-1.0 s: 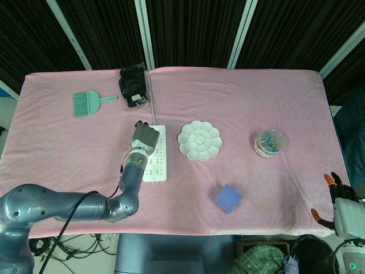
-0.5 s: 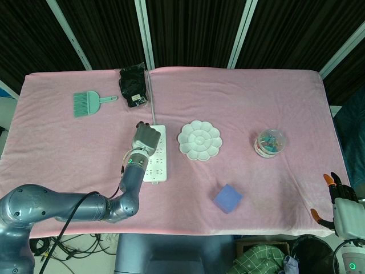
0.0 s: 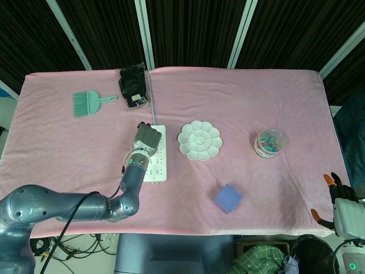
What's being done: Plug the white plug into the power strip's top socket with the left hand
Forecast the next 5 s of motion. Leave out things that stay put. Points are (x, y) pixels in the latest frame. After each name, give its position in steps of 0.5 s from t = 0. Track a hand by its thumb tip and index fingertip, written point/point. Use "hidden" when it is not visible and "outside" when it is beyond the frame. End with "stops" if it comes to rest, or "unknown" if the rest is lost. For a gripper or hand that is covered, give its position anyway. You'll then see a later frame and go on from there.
left robot hand: (151, 142)/(149, 133) (151, 142)/(149, 133) (151, 142)/(148, 133) (151, 142)/(148, 133) (152, 143)/(150, 135) (152, 144)/(151, 136) (154, 145)/(153, 137) (155, 146)/(153, 138) (155, 146)/(154, 139) (155, 147)/(156, 131) (154, 148)/(160, 127)

